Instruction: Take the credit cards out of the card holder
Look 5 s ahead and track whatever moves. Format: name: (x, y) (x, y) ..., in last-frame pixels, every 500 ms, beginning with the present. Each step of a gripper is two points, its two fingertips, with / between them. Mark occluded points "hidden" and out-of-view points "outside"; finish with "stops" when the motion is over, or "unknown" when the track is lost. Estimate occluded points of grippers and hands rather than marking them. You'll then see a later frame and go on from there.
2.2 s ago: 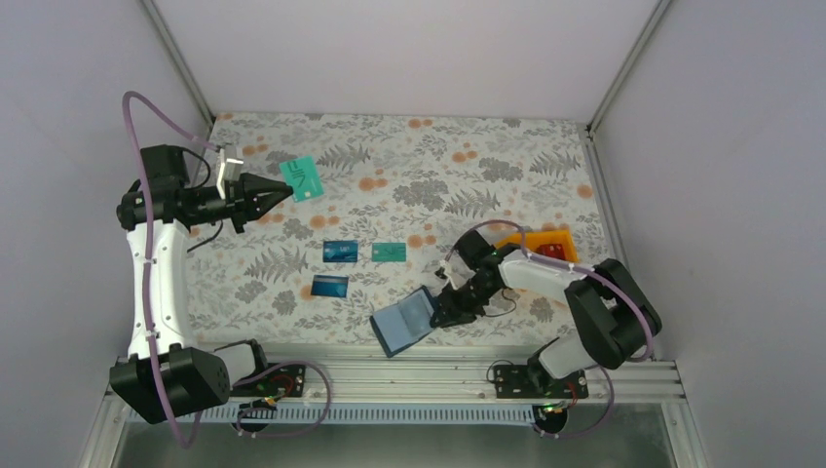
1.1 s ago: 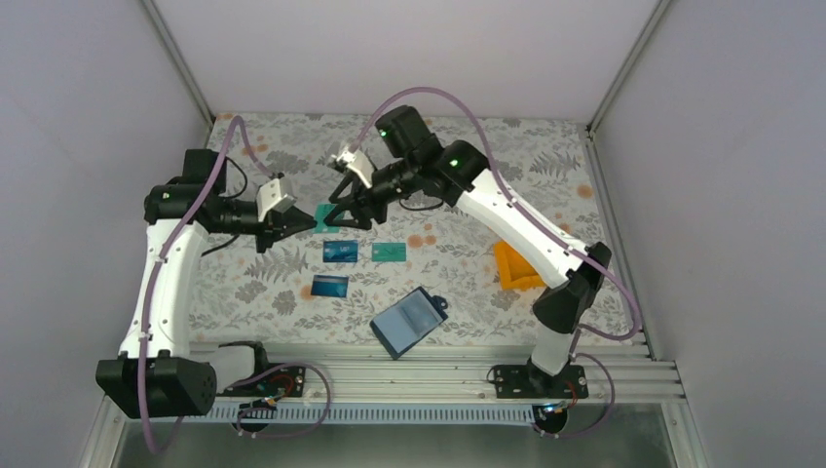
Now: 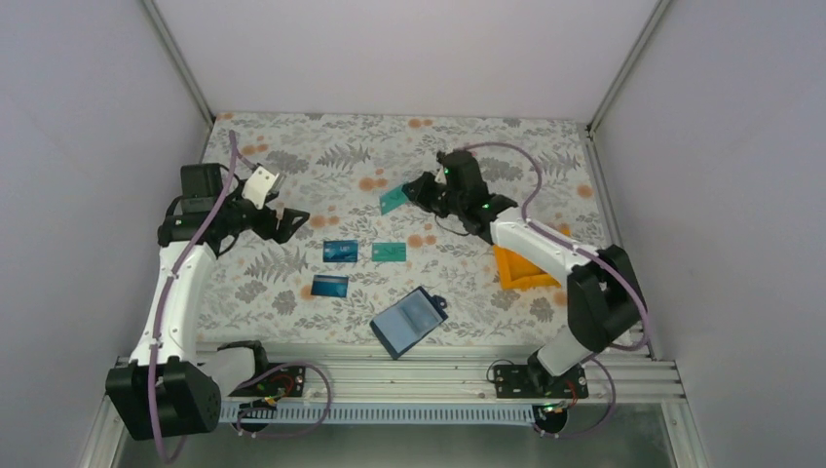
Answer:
green credit card: (395, 199) (390, 239) (388, 246) (387, 251) (387, 250) (386, 252) (386, 252) (386, 252) (386, 252) (386, 252) hidden
dark blue card holder: (408, 322) (408, 322) (408, 322) (408, 322) (408, 322) (408, 322) (408, 322) (408, 324) (405, 319) (414, 299) (406, 262)
robot's right gripper: (403, 188)/(404, 189) (399, 228)/(400, 229) (395, 235)/(396, 235) (396, 242)/(397, 243) (398, 241)/(402, 246) (400, 228)/(414, 240) (380, 260)/(410, 255) (386, 346)/(411, 326) (389, 333)/(401, 324) (397, 302)/(398, 301) (395, 263)/(396, 263)

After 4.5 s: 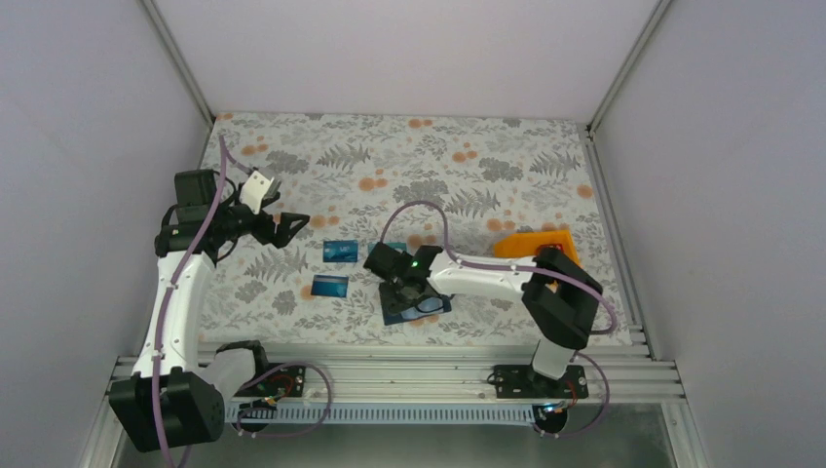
dark blue card holder: (414, 297) (405, 259) (367, 215) (342, 198) (333, 195) (327, 188) (328, 178) (325, 178) (331, 170) (343, 152) (336, 163)
robot's left gripper: (278, 194)/(308, 218) (286, 196)/(312, 220) (313, 199)/(321, 225) (320, 204)/(324, 226) (321, 217)/(321, 218) (306, 193)/(306, 195) (301, 187)/(301, 189) (300, 191)/(300, 194) (300, 187)/(301, 204) (290, 162)/(306, 196) (301, 157)/(321, 179)
robot's right gripper: (397, 299)/(399, 299) (395, 259)/(396, 259) (362, 200)/(363, 199) (332, 207)/(333, 206) (313, 219)/(323, 208) (318, 213)/(332, 183) (381, 162)/(409, 128) (355, 183)/(364, 164) (342, 198)/(342, 195) (373, 161)/(375, 160) (363, 173)/(365, 172)

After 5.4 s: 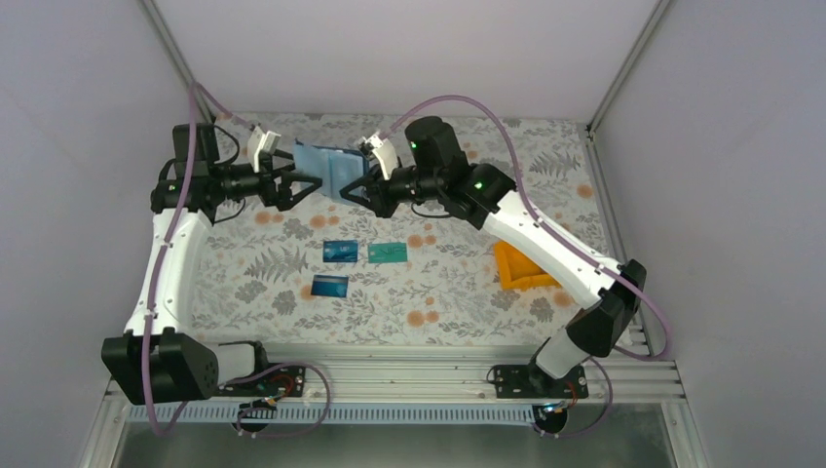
robot's left gripper: (303, 160)/(321, 182) (313, 177)/(317, 199) (310, 191)/(311, 194) stops
robot's right gripper: (341, 193)/(343, 192) (347, 200)/(347, 197) (344, 204)/(351, 185) (370, 198)/(382, 170) (363, 182)/(371, 165) (355, 196)/(363, 176) (367, 197)/(376, 172) (358, 196)/(365, 176) (354, 196)/(361, 174) (350, 209)/(356, 182) (359, 194)/(362, 182)

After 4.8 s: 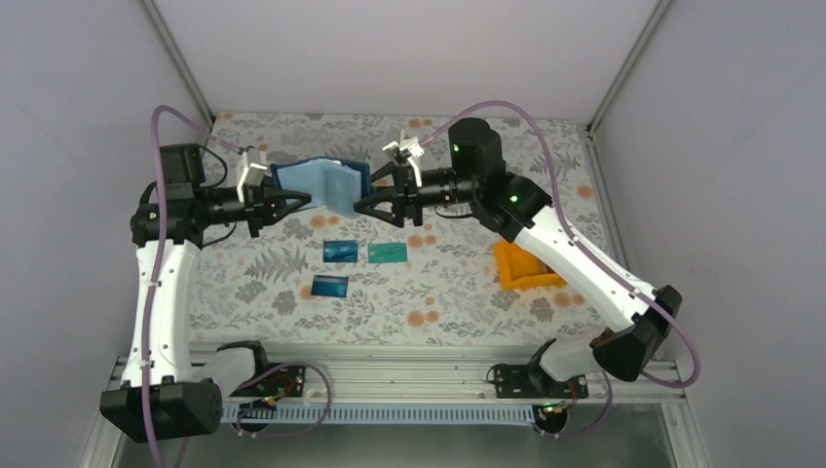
dark blue card holder: (321, 185) (320, 185) (319, 186) (310, 187) (309, 189) (308, 193) (309, 196) (310, 192) (339, 174) (354, 168) (324, 176)
robot's left gripper: (309, 193)/(309, 196) (308, 193)/(308, 196) (307, 194)/(307, 196) (304, 182)/(311, 209) (306, 188)/(309, 197) (309, 197)/(309, 199) (309, 199)/(309, 201) (308, 199)/(308, 202) (303, 178)/(311, 212) (302, 176)/(311, 208) (296, 179)/(318, 200)
robot's right gripper: (355, 208)/(358, 188) (356, 193)/(359, 180) (345, 190)/(346, 185) (330, 191)/(331, 188) (322, 193)/(323, 190) (333, 198)/(340, 181) (342, 206)/(353, 183) (339, 202)/(343, 193) (350, 182)/(352, 180) (382, 183)/(385, 182) (332, 186)/(334, 185)

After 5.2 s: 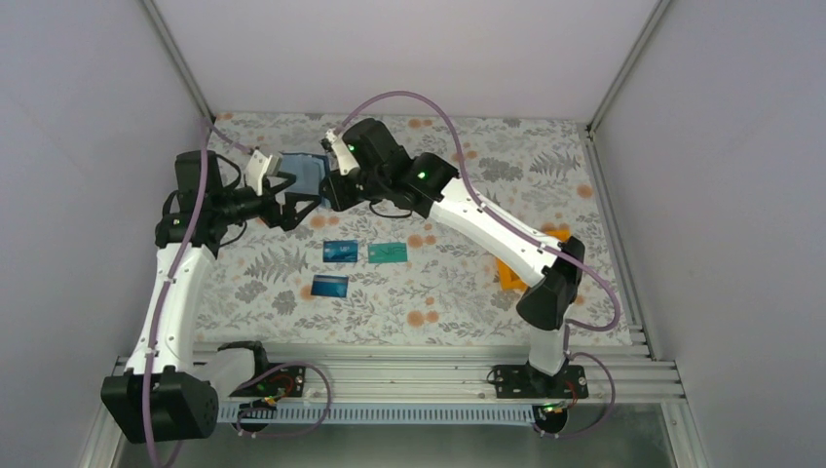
dark blue card holder: (306, 178) (305, 178) (328, 173) (335, 172) (320, 189) (315, 194) stops
blue credit card: hidden (314, 178) (330, 181) hidden hidden (320, 195) (318, 201) stops
robot's left gripper: (294, 178)/(319, 198) (267, 174)/(302, 188) (257, 171)/(288, 184) (287, 178)/(301, 205) (320, 198)/(323, 211) (319, 200)/(320, 210) (318, 212)/(318, 213) (317, 213)/(317, 214) (314, 214)/(314, 216) (314, 213)/(314, 218) (308, 208)/(308, 213)
robot's right gripper: (319, 189)/(322, 188) (319, 189)/(321, 188) (346, 181)/(348, 180) (362, 184)/(365, 183) (336, 199)/(338, 197) (331, 206)/(333, 203) (333, 217)/(338, 203) (341, 207)/(341, 205) (337, 213)/(339, 203) (333, 210)/(334, 207) (339, 206)/(339, 203)

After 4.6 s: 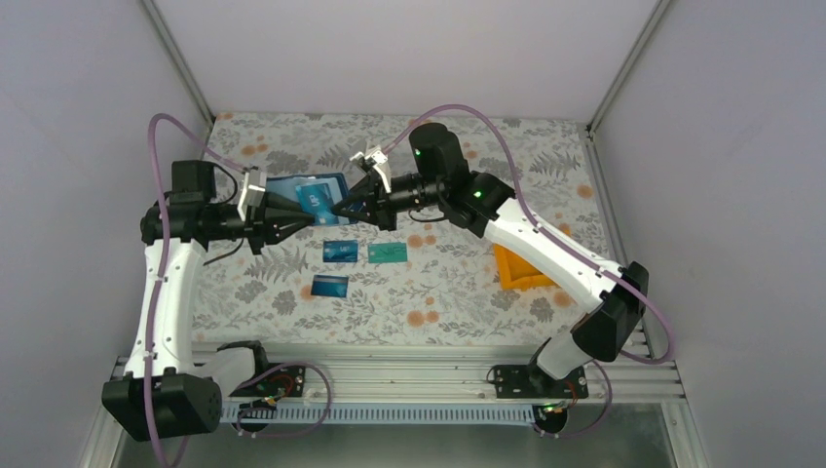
dark blue card holder: (310, 199) (310, 198) (310, 199) (307, 199) (310, 195) (323, 185) (385, 204) (394, 305) (400, 313) stops
blue credit card: (316, 203) (321, 202) (320, 203) (317, 204) (314, 201) (307, 194) (306, 193) (301, 173) (313, 189) (333, 215) (348, 211)
robot's left gripper: (313, 211)/(313, 217) (307, 208)/(307, 214) (307, 208)/(308, 217) (307, 212)/(308, 213) (303, 207)/(303, 208) (298, 204)/(298, 205) (294, 201)/(294, 202) (289, 180)/(289, 181) (302, 196)/(302, 197) (321, 219)/(321, 221) (322, 214)/(324, 223)
robot's right gripper: (334, 209)/(334, 207) (339, 207)/(340, 204) (337, 210)/(338, 207) (335, 209)/(335, 207) (341, 203)/(341, 201) (352, 193)/(352, 191) (402, 208)/(404, 208) (407, 306)/(414, 306) (386, 226)/(406, 214) (323, 217)/(332, 188) (333, 214)/(334, 212)

